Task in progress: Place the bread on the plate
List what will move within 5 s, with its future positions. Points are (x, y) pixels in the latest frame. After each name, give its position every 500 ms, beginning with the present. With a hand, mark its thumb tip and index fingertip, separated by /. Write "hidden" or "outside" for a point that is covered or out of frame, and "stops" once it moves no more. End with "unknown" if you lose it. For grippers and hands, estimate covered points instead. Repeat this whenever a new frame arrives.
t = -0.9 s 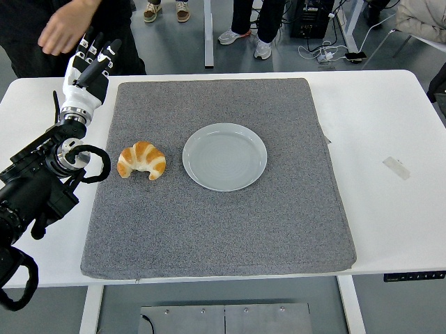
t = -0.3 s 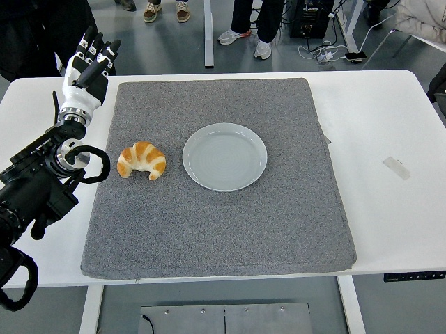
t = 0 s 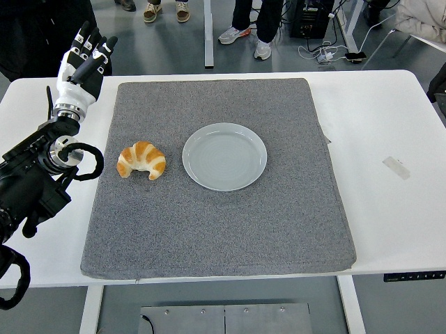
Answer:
left robot hand: (115, 38)/(87, 22) (127, 28)/(99, 4) (118, 43)/(100, 2) (122, 81)/(113, 25) (123, 119)/(123, 57) (125, 152)/(135, 94) (134, 166)/(147, 111) (138, 170)/(152, 118) (141, 172)/(156, 123) (142, 172)/(157, 134) (142, 164)/(156, 137)

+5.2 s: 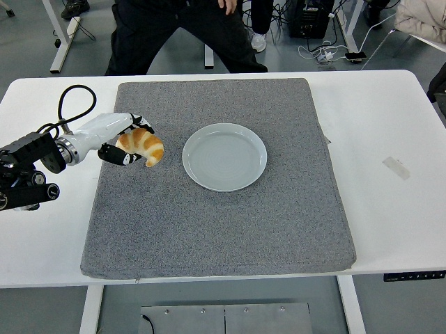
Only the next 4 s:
croissant: (140, 145) (160, 113) (192, 119) (212, 134) (213, 147) (214, 152) stops
left robot hand: (141, 157)/(154, 132) (161, 124)/(175, 99) (193, 130)/(210, 106) (213, 144)/(231, 122) (214, 156)/(231, 135) (214, 162)/(233, 138) (213, 166)/(237, 127) (220, 155)/(243, 104) (215, 118)/(226, 58)
human hand: (222, 7)/(227, 14) outside outside outside (74, 13)/(77, 21) (215, 6)/(219, 10) outside (342, 45)/(346, 50) (339, 56)/(348, 63)

